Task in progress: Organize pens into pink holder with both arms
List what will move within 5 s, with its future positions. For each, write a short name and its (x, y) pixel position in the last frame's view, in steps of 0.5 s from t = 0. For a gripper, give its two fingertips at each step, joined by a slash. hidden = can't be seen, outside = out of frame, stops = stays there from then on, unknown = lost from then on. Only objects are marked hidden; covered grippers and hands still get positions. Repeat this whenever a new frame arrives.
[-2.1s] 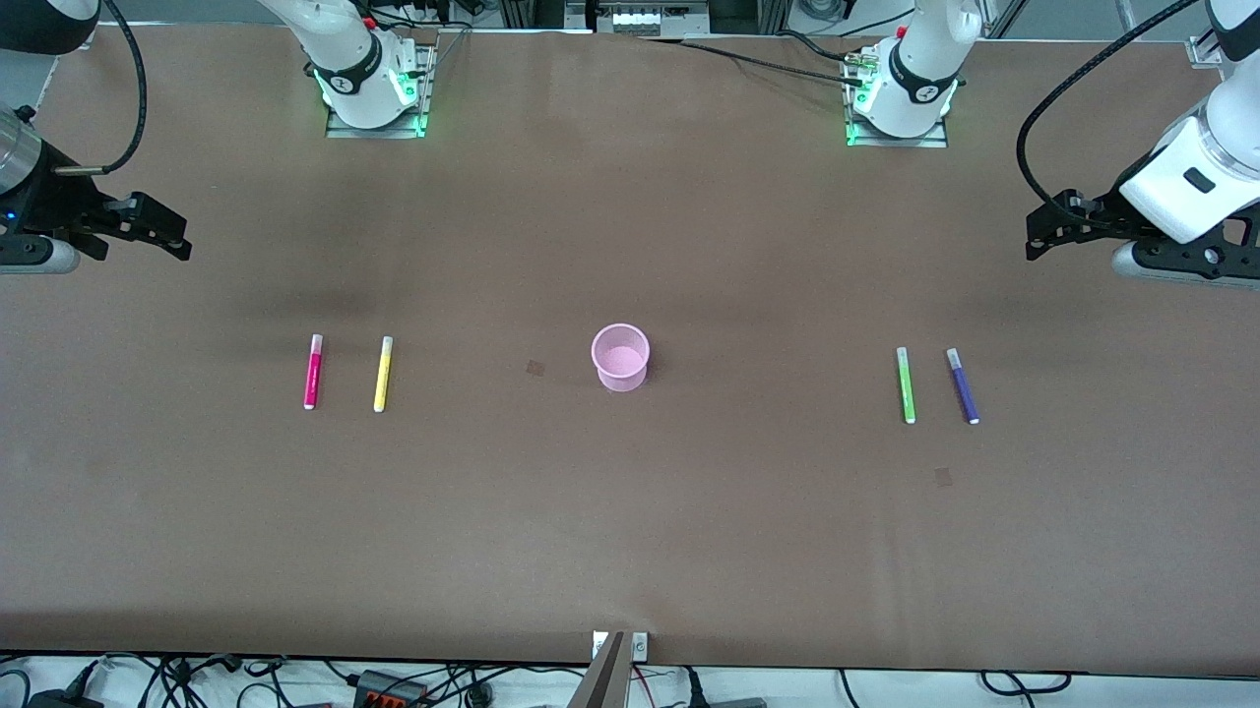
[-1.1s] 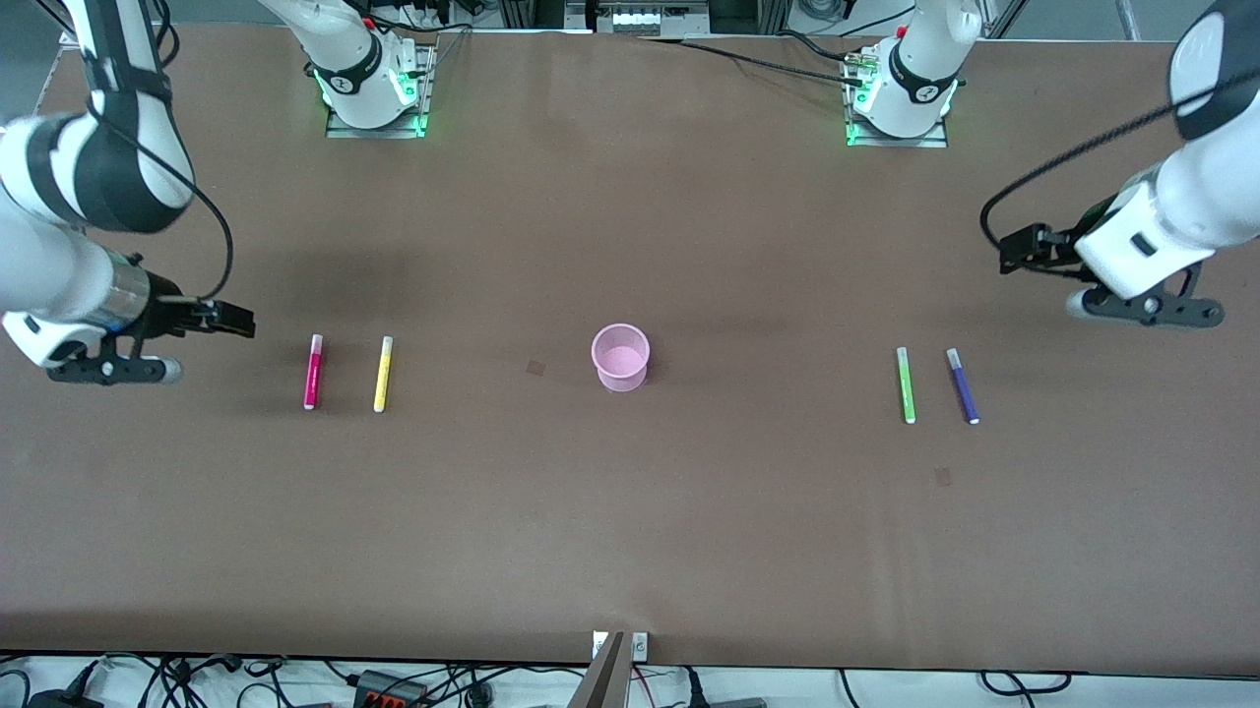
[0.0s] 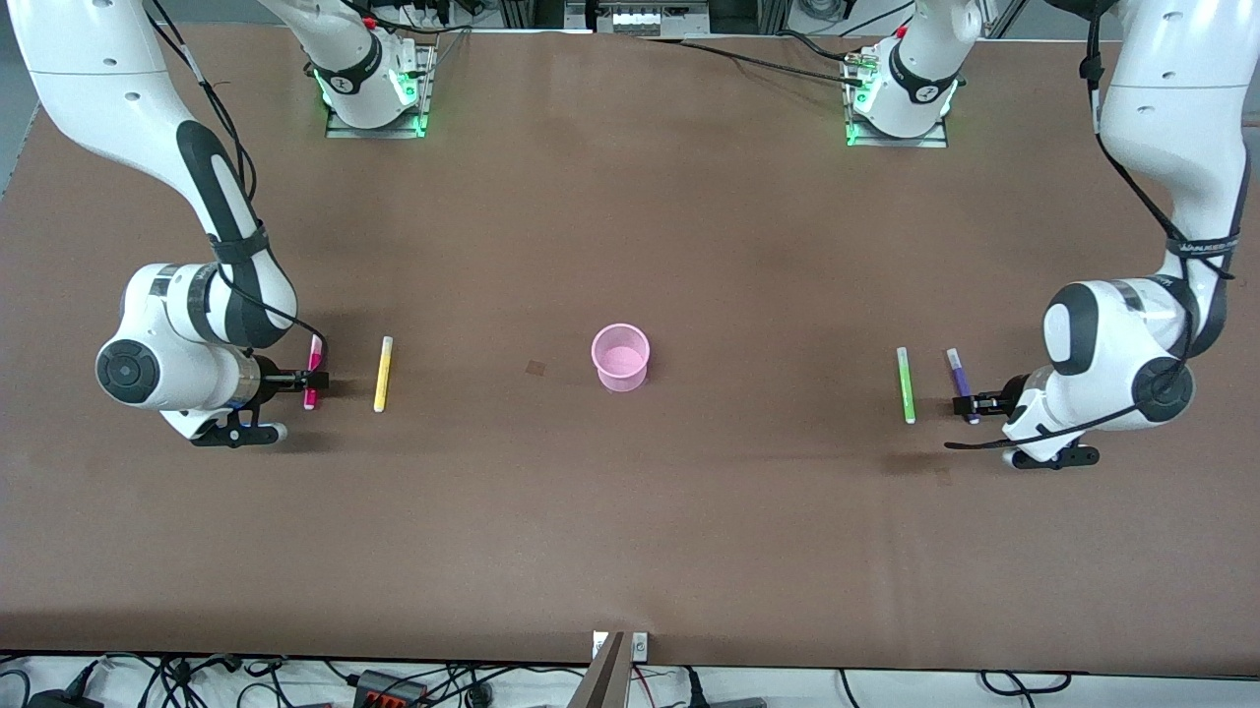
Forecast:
pink pen: (313, 372) (313, 372) (313, 372) (311, 372) (304, 371) (282, 364) (314, 361) (343, 363) (360, 369) (371, 370) (398, 370)
purple pen: (963, 385) (963, 385) (972, 382) (964, 365) (843, 329) (712, 338) (609, 321) (580, 318) (595, 337) (604, 348) (609, 349)
robot's left gripper: (957, 406)/(1001, 403) (962, 413)/(982, 411) (967, 415)/(977, 414) (958, 395)/(969, 397) (824, 353)/(835, 359) (704, 333)/(710, 345) (578, 317)/(580, 329) (559, 306)/(560, 315) (577, 326)/(577, 335) (581, 328)/(580, 337) (589, 324)/(587, 351)
robot's right gripper: (268, 385)/(320, 383) (277, 392)/(323, 390) (288, 393)/(323, 392) (295, 397)/(313, 396) (298, 396)/(308, 394) (279, 393)/(289, 390) (323, 389)/(334, 384) (343, 394)/(353, 388) (368, 393)/(377, 386) (376, 395)/(384, 387) (396, 396)/(403, 388)

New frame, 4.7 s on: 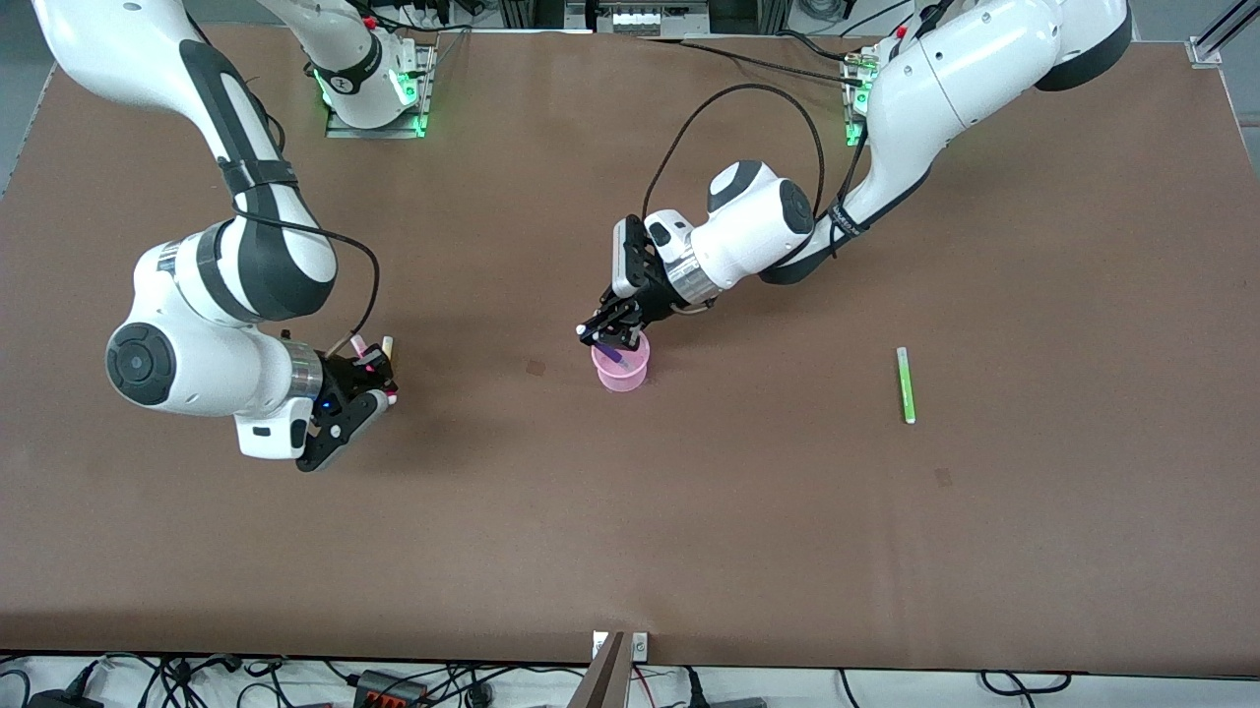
pink pen: (374, 370) (411, 371) (448, 372) (565, 360) (618, 349) (636, 348) (651, 348) stops
robot's left gripper: (584, 332)/(584, 341) (593, 315)/(590, 353) (643, 284)/(645, 343) (723, 280)/(742, 339) (845, 311)/(885, 366) (967, 313)/(1037, 345) (1029, 246)/(1113, 250) (1025, 250)/(1105, 252) stops
robot's right gripper: (382, 395)/(390, 387) (402, 399)/(410, 391) (448, 395)/(456, 386) (569, 374)/(576, 363) (635, 357)/(640, 346) (664, 351)/(667, 341) (680, 350)/(683, 339) (678, 353)/(680, 342) (678, 351)/(681, 341) (674, 353)/(677, 343) (672, 359)/(675, 349)

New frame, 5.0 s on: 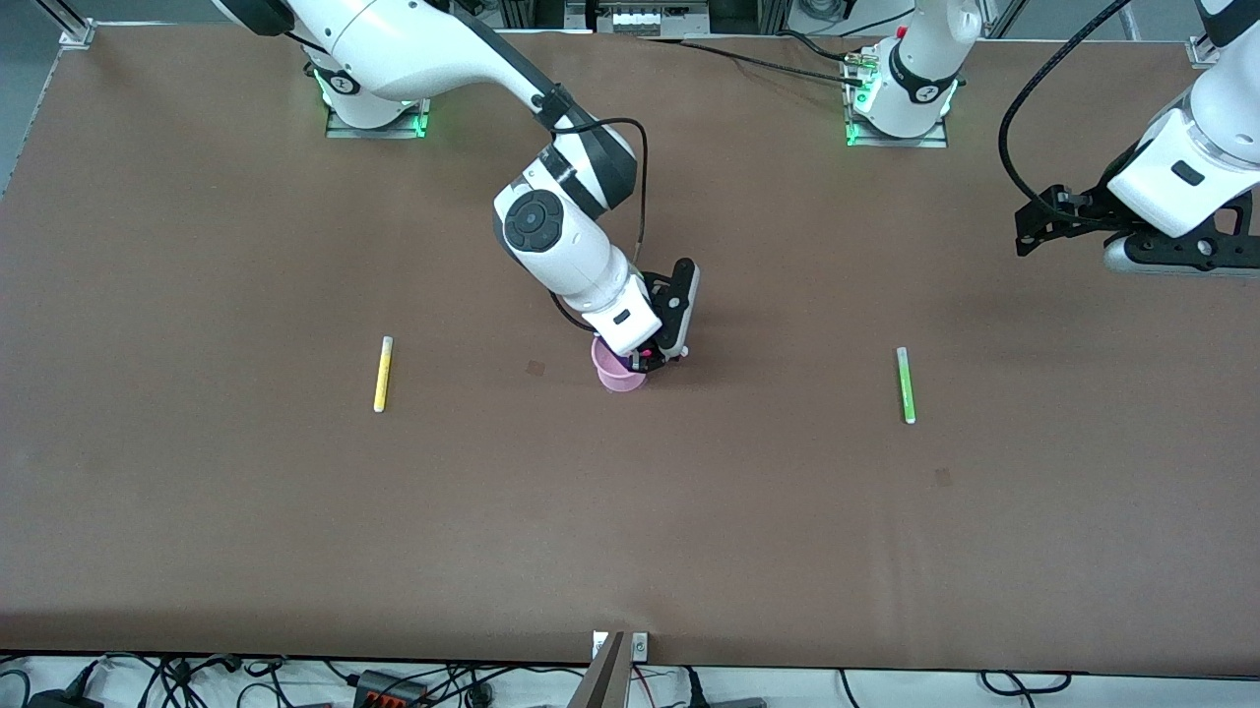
pink pen: (652, 354) (646, 360) (641, 363) (636, 366) (632, 368) hidden (624, 362) stops
robot's right gripper: (673, 360)/(675, 350) (667, 367)/(669, 357) (663, 369)/(665, 359) (653, 372)/(656, 362) (649, 374)/(653, 356) (648, 382)/(668, 328) (577, 364)/(621, 313) (413, 360)/(470, 332) (285, 357)/(353, 344) (195, 362)/(267, 359) (119, 344)/(195, 348)

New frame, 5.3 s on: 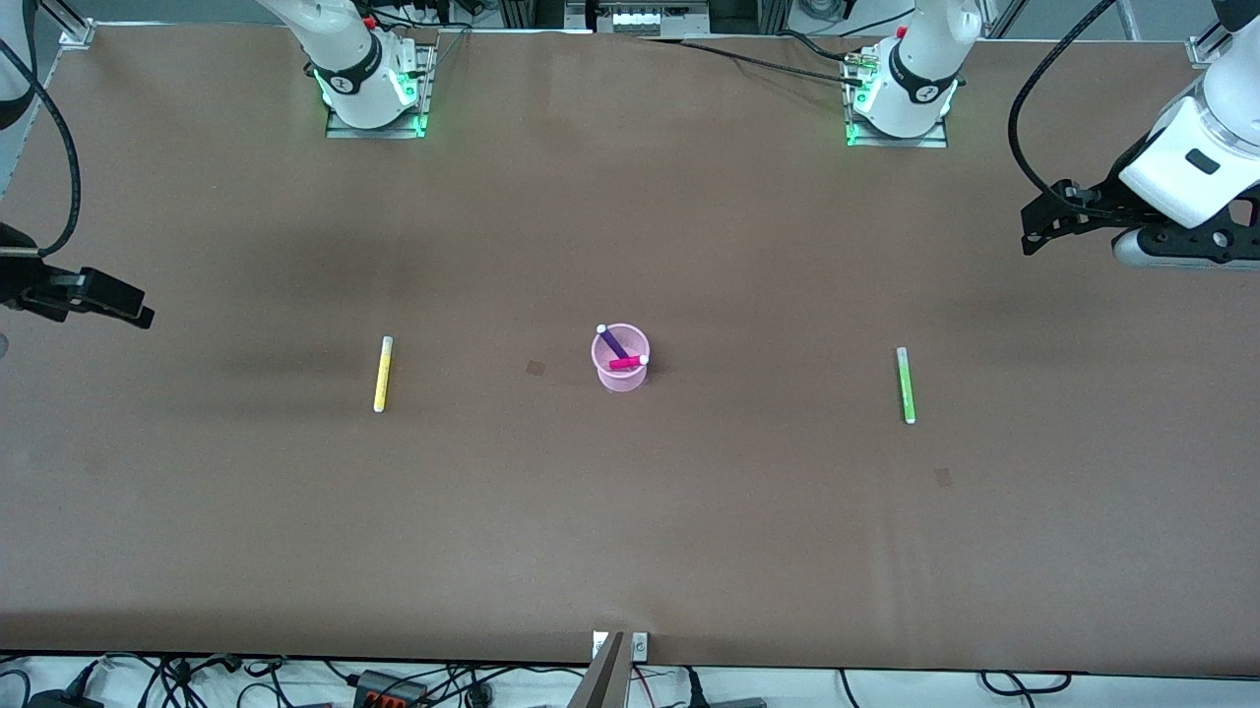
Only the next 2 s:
robot's right gripper: (69, 314)/(147, 320) (89, 290)/(165, 291) (107, 244)/(181, 244) (109, 234)/(183, 232) (109, 234)/(184, 233)

